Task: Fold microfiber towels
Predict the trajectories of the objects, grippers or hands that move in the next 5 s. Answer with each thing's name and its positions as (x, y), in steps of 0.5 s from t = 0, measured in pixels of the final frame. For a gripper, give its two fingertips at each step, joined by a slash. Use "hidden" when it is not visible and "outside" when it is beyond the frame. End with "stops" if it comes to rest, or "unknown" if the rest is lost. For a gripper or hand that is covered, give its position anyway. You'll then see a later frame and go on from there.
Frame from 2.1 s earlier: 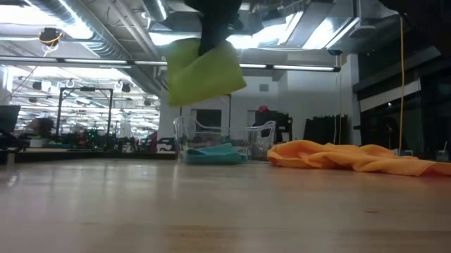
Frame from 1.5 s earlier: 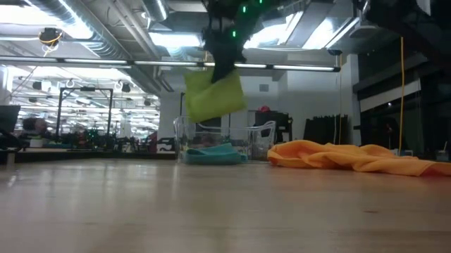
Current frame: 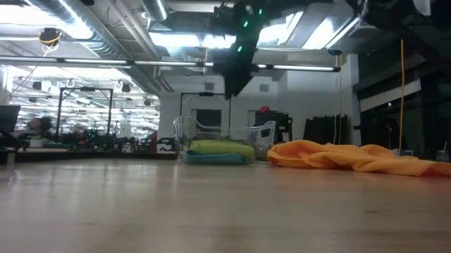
yellow-green towel: (221, 150) (221, 150) (221, 150) (208, 149) (191, 149) (183, 150) (183, 150) (183, 150) (183, 150) hidden hidden
teal towel: (214, 155) (214, 155) (214, 155) (200, 155) (182, 155) (174, 155) (174, 155) (174, 155) (174, 155) hidden hidden
clear plastic bin: (224, 142) (224, 142) (224, 142) (211, 142) (193, 141) (184, 142) (184, 142) (184, 142) (184, 142) hidden hidden
orange microfiber towel: (352, 159) (352, 159) (352, 159) (352, 159) (351, 159) (351, 159) (351, 159) (351, 159) (351, 159) (306, 146) (250, 130)
robot's left gripper: (90, 4)/outside (90, 4)/outside (96, 3)/outside (106, 9)/(112, 1) (107, 9)/(113, 1) (107, 9)/(112, 1) (107, 9)/(112, 1) (107, 9)/(113, 1) (108, 9)/(113, 1) (108, 9)/(113, 1) outside
robot's right gripper: (227, 96)/(235, 94) (276, 94)/(279, 99) (294, 123)/(303, 127) (209, 138)/(224, 147) (191, 136)/(206, 146) (191, 142)/(207, 153) (269, 97)/(281, 100) (286, 141)/(297, 140) (291, 164)/(302, 161) (279, 158)/(280, 158) (220, 30)/(220, 30)

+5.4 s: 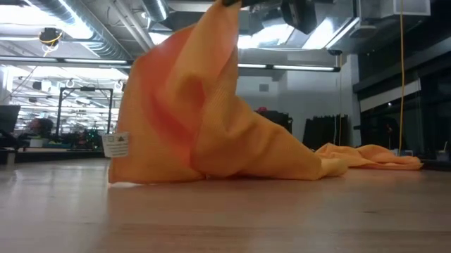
orange microfiber towel: (206, 117) (206, 115) (206, 112) (207, 113) (209, 114) (213, 115) (205, 111) (162, 87) (142, 85) (171, 114) (202, 145)
robot's left gripper: outside outside (197, 21)/(202, 11) (145, 84)/(146, 83) (127, 124)/(124, 128) (139, 133)/(137, 140) (118, 149)/(117, 150) outside outside outside (115, 12)/(115, 12)
robot's right gripper: (225, 11)/(225, 11) (228, 4)/(228, 4) outside outside outside outside outside outside outside outside (264, 38)/(264, 38)

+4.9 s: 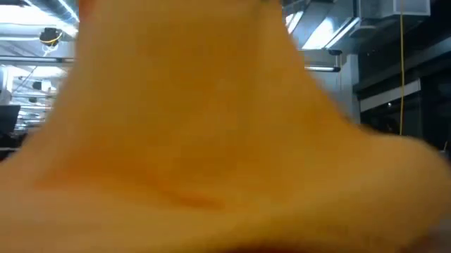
orange microfiber towel: (204, 144) (190, 150) (182, 148) (170, 141) (158, 142) (159, 147) (160, 151) (161, 155) (161, 156) (156, 144) (163, 149)
robot's left gripper: outside (148, 88)/(148, 88) (129, 97)/(129, 97) (83, 93)/(83, 93) (28, 104)/(20, 102) (25, 110)/(6, 104) (4, 119)/outside outside outside outside (106, 81)/(106, 81)
robot's right gripper: (264, 2)/(264, 2) (261, 101)/(261, 101) (260, 104)/(260, 104) (266, 124)/(267, 124) (296, 139)/(296, 139) (295, 138)/(295, 138) (295, 138)/(295, 138) (294, 138)/(294, 138) (294, 138)/(294, 138) (296, 119)/(296, 119) (266, 89)/(266, 89)

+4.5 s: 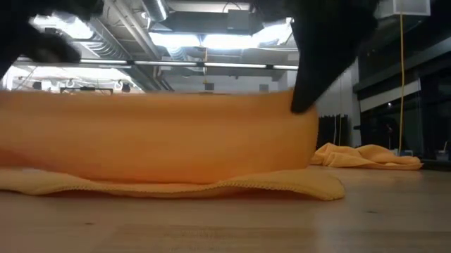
orange microfiber towel: (156, 144) (163, 149) (171, 154) (173, 159) (167, 159) (162, 157) (162, 160) (166, 166) (170, 171) (178, 174) (192, 172)
robot's left gripper: outside (106, 81)/(106, 81) (116, 110)/(116, 110) (94, 112)/(94, 112) (60, 106)/(60, 106) (10, 131)/(10, 131) outside outside outside (49, 11)/outside (52, 163)/(43, 164)
robot's right gripper: (296, 119)/(296, 119) (266, 89)/(266, 89) (255, 116)/(255, 116) (259, 117)/(259, 117) (279, 130)/(279, 130) (300, 131)/(300, 131) (312, 136)/(312, 136) (381, 135)/(369, 146) (437, 69)/(403, 118) (233, 14)/(241, 46) outside

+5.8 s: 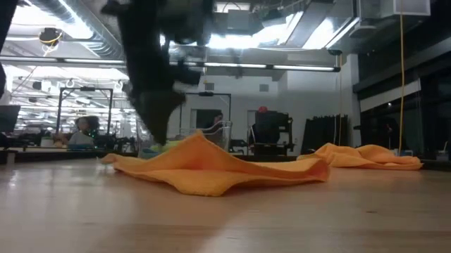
orange microfiber towel: (214, 169) (206, 176) (182, 181) (116, 180) stops
robot's left gripper: (159, 139)/(163, 144) (216, 141)/(225, 137) (95, 202)/(84, 205) (71, 51)/(52, 27) outside outside (8, 144)/outside (27, 144)/outside (12, 177)/outside (19, 198)/outside (27, 195)/outside
robot's right gripper: outside outside outside outside outside (223, 31)/(229, 68) (180, 39)/(191, 80) (189, 219)/(198, 203) (164, 177)/(177, 162) (223, 225)/(215, 195) outside/(223, 227)

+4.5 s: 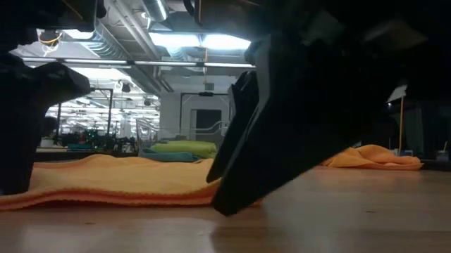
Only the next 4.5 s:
orange microfiber towel: (117, 182) (117, 182) (117, 183) (126, 161) (131, 143) (118, 143) (107, 145) (109, 159) (109, 173) (109, 173)
robot's left gripper: (19, 198)/outside (27, 195)/outside (21, 215)/outside outside outside outside (72, 105)/(72, 105) (89, 124)/(85, 125) (77, 111)/(70, 112) (51, 28)/(41, 14)
robot's right gripper: (223, 225)/(215, 195) outside/(223, 227) outside/(228, 226) (235, 248)/(234, 241) (223, 102)/(223, 102) (197, 53)/(197, 54) (198, 120)/(198, 120) (197, 137)/(202, 135) (209, 98)/(219, 99) outside/(200, 21)

